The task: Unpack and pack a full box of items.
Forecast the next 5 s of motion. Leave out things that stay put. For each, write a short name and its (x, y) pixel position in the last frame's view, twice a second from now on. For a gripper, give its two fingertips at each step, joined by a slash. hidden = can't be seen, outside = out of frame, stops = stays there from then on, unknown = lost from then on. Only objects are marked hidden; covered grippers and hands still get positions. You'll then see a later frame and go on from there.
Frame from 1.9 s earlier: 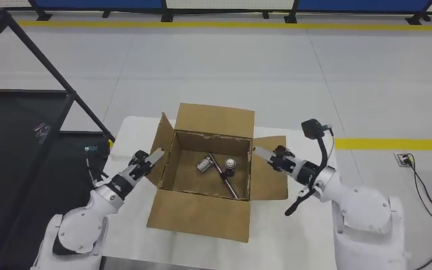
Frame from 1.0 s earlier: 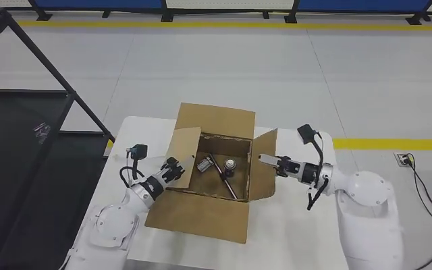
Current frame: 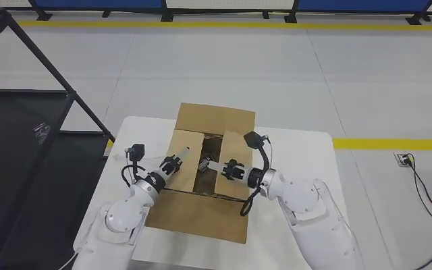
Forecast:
robot's left gripper: (172, 162)/(188, 148) (170, 162)/(185, 146) (156, 158)/(169, 144) (131, 201)/(144, 191) (153, 222)/(166, 218) (161, 216)/(169, 215) (163, 204)/(169, 203) (164, 186)/(171, 184) (175, 174)/(185, 169) (182, 165)/(193, 157) (184, 165)/(195, 157)
robot's right gripper: (208, 164)/(229, 167) (202, 168)/(227, 170) (200, 167)/(225, 168) (202, 163)/(227, 163) (242, 117)/(257, 137) (252, 108)/(264, 132) (252, 100)/(255, 127) (262, 94)/(253, 120) (264, 100)/(253, 122) (252, 113)/(250, 134) (247, 110)/(244, 135)

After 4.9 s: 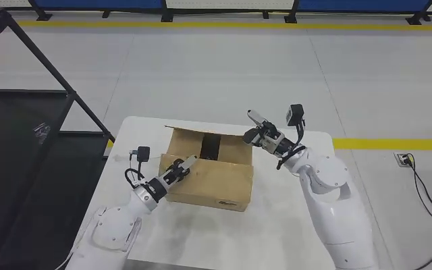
clear packing tape strip: (138, 159) (138, 159) (138, 159) (138, 159) (138, 159) (138, 159) (137, 158) (133, 152) (129, 146) (119, 141) (117, 134)
robot's left gripper: (184, 164)/(195, 157) (184, 165)/(196, 158) (183, 163)/(197, 155) (179, 161)/(192, 151) (143, 166)/(151, 152) (133, 172)/(141, 154) (141, 175)/(136, 153) (149, 165)/(140, 141) (143, 150)/(129, 131) (134, 146)/(128, 130) (137, 140)/(138, 126)
robot's right gripper: (250, 111)/(246, 135) (233, 113)/(238, 142) (232, 126)/(238, 156) (230, 135)/(239, 161) (228, 144)/(238, 165) (224, 143)/(235, 163) (223, 146)/(235, 165) (225, 148)/(236, 168) (227, 147)/(237, 167) (226, 146)/(236, 166) (224, 145)/(234, 165)

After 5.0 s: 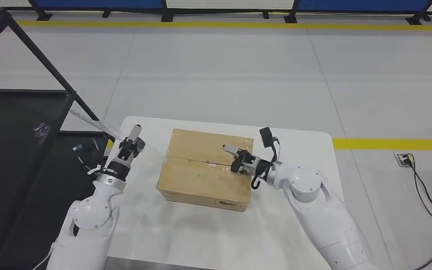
clear packing tape strip: (117, 134) (131, 127) (150, 126) (163, 129) (170, 131) (174, 131) (174, 130) (174, 131) (177, 131) (180, 131) (183, 139)
robot's left gripper: (137, 140)/(138, 126) (152, 138)/(165, 126) (171, 141)/(194, 133) (182, 148)/(205, 141) (186, 152)/(208, 146) (187, 150)/(210, 145) (188, 148)/(215, 147) (187, 151)/(216, 150) (187, 151)/(213, 149) (189, 146)/(216, 145) (196, 150)/(224, 151)
robot's right gripper: (224, 145)/(234, 165) (224, 148)/(235, 168) (226, 151)/(236, 170) (227, 153)/(237, 172) (227, 155)/(237, 174) (227, 156)/(237, 175) stops

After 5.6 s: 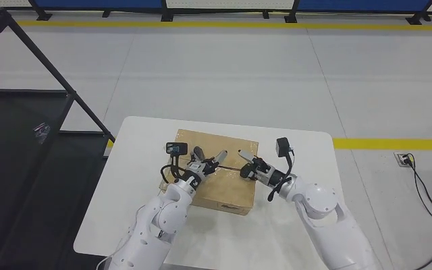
clear packing tape strip: (185, 151) (186, 153) (186, 153) (189, 151) (190, 151) (194, 157) (195, 148) (196, 139) (196, 156) (197, 171) (198, 180)
robot's left gripper: (198, 150)/(227, 152) (200, 149)/(231, 153) (203, 152)/(235, 158) (207, 152)/(240, 160) (207, 150)/(241, 158) (213, 150)/(249, 167) (216, 148)/(253, 168) (207, 136)/(245, 155) (214, 136)/(253, 161) (202, 132)/(242, 157) (126, 154)/(151, 163)
robot's right gripper: (240, 150)/(243, 170) (248, 151)/(249, 171) (250, 151)/(251, 171) (253, 153)/(253, 172) (258, 153)/(257, 173) (264, 154)/(261, 174) (265, 155)/(262, 175) (271, 149)/(264, 168) (271, 148)/(264, 167) (282, 143)/(272, 161) (271, 155)/(275, 164)

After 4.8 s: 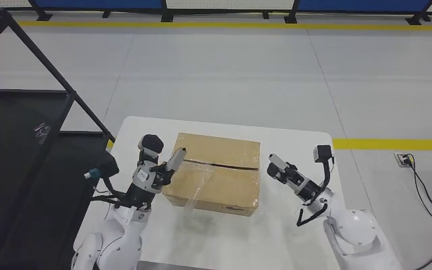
clear packing tape strip: (198, 180) (198, 180) (198, 180) (201, 179) (203, 178) (204, 178) (207, 172) (210, 168) (212, 167) stops
robot's left gripper: (152, 136)/(185, 150) (126, 186)/(137, 195) (173, 209)/(182, 217) (187, 203)/(196, 214) (193, 198)/(203, 208) (197, 203)/(209, 213) (209, 186)/(221, 197) (226, 173)/(240, 179) (237, 169)/(255, 174) (247, 165)/(268, 173) (254, 152)/(271, 168)
robot's right gripper: (272, 155)/(271, 165) (257, 169)/(265, 167) (242, 183)/(255, 170) (245, 182)/(257, 170) (247, 181)/(259, 170) (247, 182)/(259, 171) (249, 181)/(260, 171) (266, 178)/(274, 170) (272, 180)/(279, 173) (271, 182)/(278, 174) (274, 175)/(280, 169)

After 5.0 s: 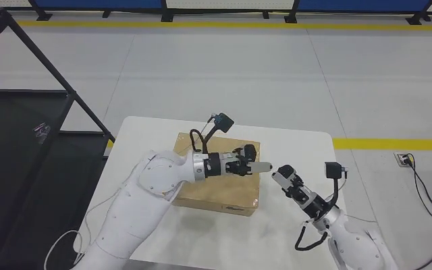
clear packing tape strip: (213, 165) (215, 177) stops
robot's left gripper: (254, 152)/(271, 168) (183, 152)/(200, 170) (185, 177)/(193, 182) (205, 175)/(215, 172) (217, 175)/(232, 172) (219, 170)/(233, 169) (194, 158)/(203, 160) (168, 163)/(172, 163) (169, 161)/(174, 160) (171, 163)/(175, 162) (166, 162)/(169, 161)
robot's right gripper: (274, 175)/(280, 169) (229, 223)/(243, 190) (212, 221)/(234, 192) (222, 214)/(243, 191) (225, 212)/(246, 190) (232, 211)/(253, 188) (227, 215)/(255, 185) (220, 228)/(253, 188) (233, 226)/(267, 198) (229, 226)/(246, 199) (229, 217)/(245, 194)

